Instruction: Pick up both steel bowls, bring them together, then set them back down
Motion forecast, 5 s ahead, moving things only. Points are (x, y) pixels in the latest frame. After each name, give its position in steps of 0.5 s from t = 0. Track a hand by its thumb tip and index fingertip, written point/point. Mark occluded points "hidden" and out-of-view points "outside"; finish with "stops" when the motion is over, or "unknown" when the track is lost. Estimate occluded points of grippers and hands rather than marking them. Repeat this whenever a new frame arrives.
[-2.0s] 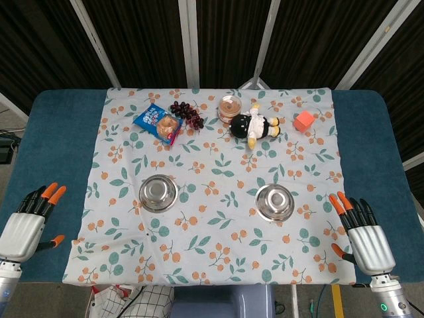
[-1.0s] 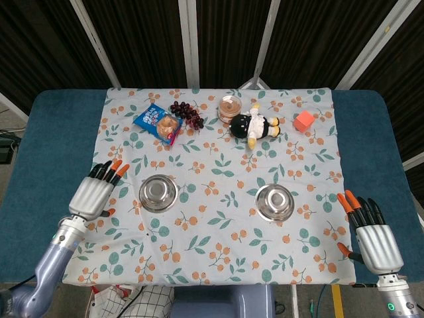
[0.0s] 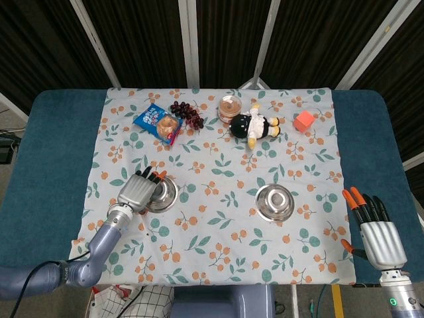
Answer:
steel bowl: (158, 193) (160, 197) (160, 198) (161, 198) (162, 199) (165, 196) (159, 185) (142, 173) (141, 175) (143, 176) (146, 176)
left robot hand: (145, 211)/(166, 172) (147, 211)/(164, 176) (148, 212)/(169, 172) (152, 215)/(174, 177) (154, 216)/(174, 181) (157, 213)/(176, 180) (153, 204)/(168, 166) (140, 196)/(150, 154) (139, 198)/(148, 157) (140, 198)/(151, 158) (143, 197)/(155, 159)
right robot hand: (342, 240)/(343, 190) (341, 240)/(342, 191) (341, 240)/(342, 191) (342, 239)/(345, 190) (343, 239)/(345, 189) (340, 239)/(341, 190) (319, 239)/(313, 190) (282, 234)/(261, 190) (275, 227)/(251, 187) (276, 222)/(254, 182) (280, 222)/(262, 185)

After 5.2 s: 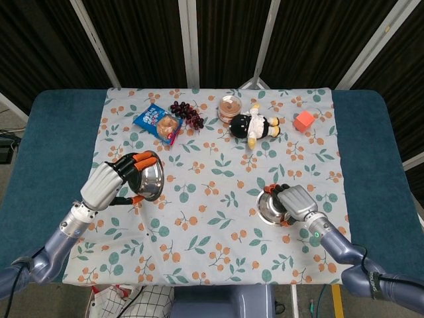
steel bowl: (147, 176) (148, 178) (148, 188) (162, 192) (180, 195) (193, 203) (194, 205) (191, 208) (191, 207) (199, 206) (196, 209)
steel bowl: (275, 206) (272, 204) (265, 190) (242, 191) (216, 198) (207, 195) (211, 194) (215, 189) (215, 193) (213, 201) (220, 192)
left robot hand: (144, 197)/(156, 160) (144, 199)/(156, 161) (145, 211)/(156, 171) (158, 215)/(171, 177) (173, 217)/(189, 181) (185, 225)/(203, 189) (185, 224)/(204, 193) (180, 227)/(201, 195) (180, 225)/(202, 196) (186, 224)/(209, 197) (184, 226)/(208, 199)
right robot hand: (281, 223)/(264, 188) (278, 221)/(262, 184) (266, 209)/(260, 167) (243, 208)/(241, 171) (218, 211)/(219, 182) (209, 210)/(211, 180) (211, 210)/(214, 179) (215, 205)/(220, 175) (216, 208)/(220, 177) (211, 218)/(215, 185) (220, 208)/(225, 178)

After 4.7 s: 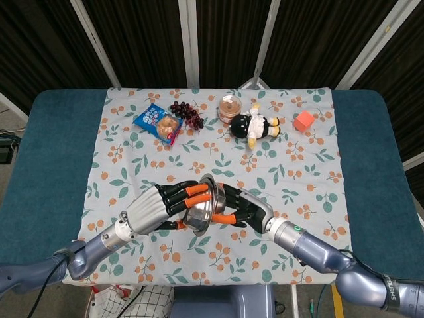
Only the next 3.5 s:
steel bowl: (200, 206) (193, 212) (178, 199) (170, 201) (166, 205) stops
steel bowl: (214, 200) (226, 185) (256, 167) (270, 193) (269, 205) (266, 208) stops
left robot hand: (188, 223)/(211, 197) (181, 229)/(205, 201) (169, 217)/(192, 184) (161, 218)/(184, 186) (158, 221)/(181, 191) (154, 223)/(176, 186) (159, 225)/(174, 182) (123, 229)/(129, 179)
right robot hand: (212, 217)/(217, 184) (227, 199)/(233, 172) (254, 186)/(253, 146) (275, 210)/(260, 173) (278, 221)/(256, 183) (277, 228)/(253, 187) (259, 231)/(247, 190) (291, 224)/(285, 180)

